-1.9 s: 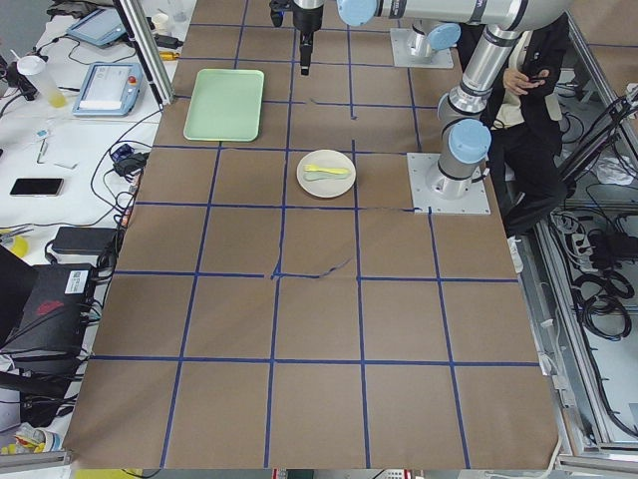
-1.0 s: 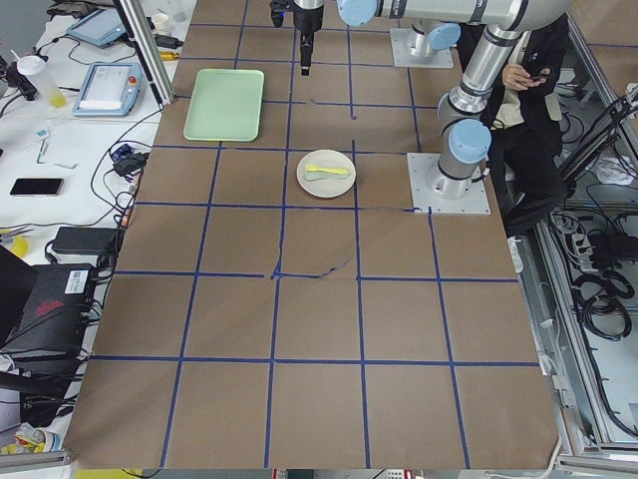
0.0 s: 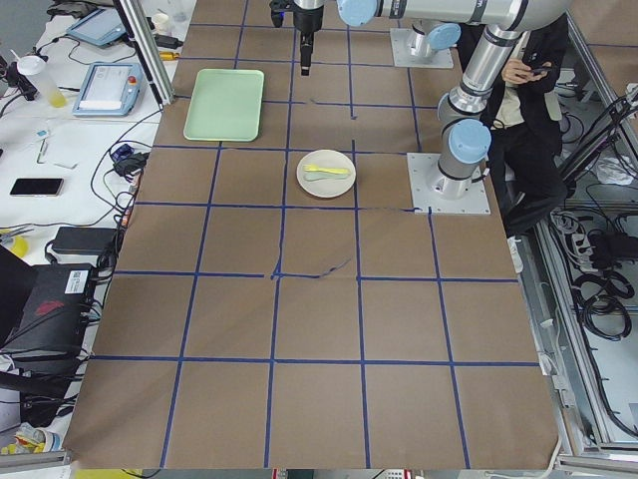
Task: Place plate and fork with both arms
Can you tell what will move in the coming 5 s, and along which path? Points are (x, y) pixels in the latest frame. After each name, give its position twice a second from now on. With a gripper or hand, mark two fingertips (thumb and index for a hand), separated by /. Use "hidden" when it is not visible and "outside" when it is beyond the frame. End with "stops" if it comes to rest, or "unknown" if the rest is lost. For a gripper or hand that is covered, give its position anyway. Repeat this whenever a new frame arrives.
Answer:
round cream plate: (326, 174) (326, 174) (326, 174) (326, 174) (326, 174) (326, 174) (326, 174) (319, 170) (304, 156) (277, 134) (248, 116)
yellow plastic fork: (326, 170) (326, 170) (326, 170) (326, 170) (326, 170) (326, 170) (326, 170) (319, 167) (305, 153) hidden hidden
robot's left gripper: (305, 76)/(306, 56) (305, 76)/(306, 57) (307, 84)/(307, 64) (306, 138)/(304, 117) (319, 186)/(318, 164) (324, 203)/(323, 182) (325, 206)/(324, 192) (322, 201)/(322, 197) (304, 179)/(304, 177) (271, 143)/(270, 142) (237, 118)/(237, 117)

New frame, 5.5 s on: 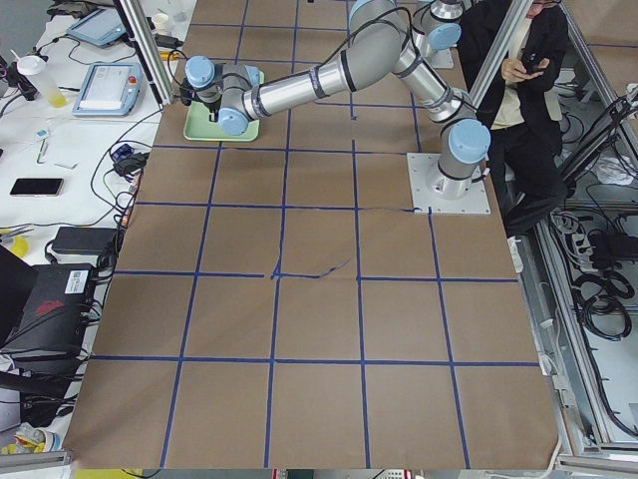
hand on the right: (539, 66)/(531, 76) (539, 66)/(531, 76) (539, 67)/(531, 77) (538, 67)/(531, 77) (538, 67)/(531, 77) (538, 68)/(530, 78) (534, 70)/(529, 80) (532, 72)/(528, 81) stops
robot's left gripper: (221, 113)/(221, 112) (219, 118)/(220, 117) (219, 117)/(220, 113) (226, 119)/(228, 97) (264, 92)/(266, 70) (299, 75)/(297, 53) (304, 81)/(302, 60) stops
robot's right gripper: (311, 4)/outside (310, 5)/outside (310, 5)/outside (310, 5)/outside (310, 5)/outside (310, 5)/outside (307, 5)/outside (282, 20)/(284, 6) (243, 60)/(246, 48) (224, 85)/(227, 73) (225, 97)/(228, 87)

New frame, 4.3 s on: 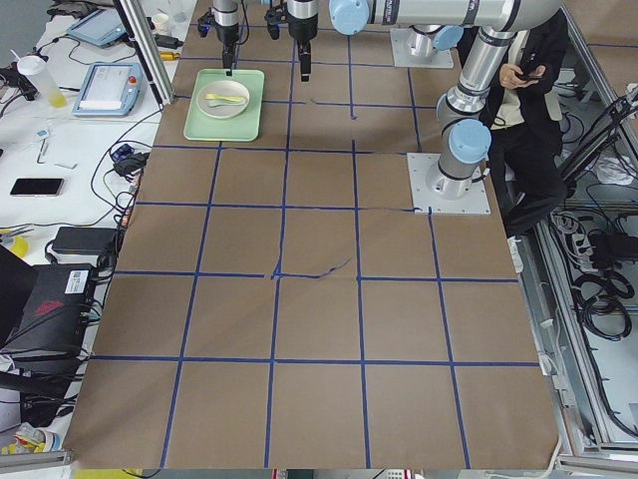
yellow plastic fork: (224, 98) (224, 98) (224, 98) (224, 98) (225, 97) (225, 96) (223, 81) (224, 73) (227, 75) (230, 78) (231, 79)
hand on the left: (522, 72)/(531, 82) (523, 71)/(533, 81) (524, 69)/(535, 80) (525, 68)/(536, 80) (527, 68)/(536, 80) (527, 70)/(536, 82) (526, 74)/(529, 88) (525, 88)/(522, 102) (523, 114)/(516, 127) (522, 140)/(509, 152) (525, 151)/(511, 163)
robot's right gripper: (231, 76)/(234, 63) (224, 92)/(226, 82) (227, 98)/(229, 88) (231, 101)/(233, 92) (231, 101)/(233, 93) (233, 99)/(234, 95) (232, 87)/(233, 84) (233, 72)/(233, 68) (238, 80)/(238, 76) (239, 81)/(240, 74) (246, 47)/(247, 33)

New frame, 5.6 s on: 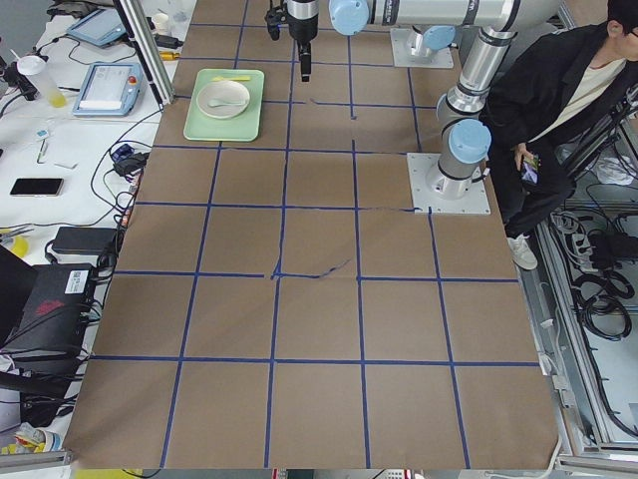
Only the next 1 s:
robot's right gripper: outside (311, 0)/outside outside

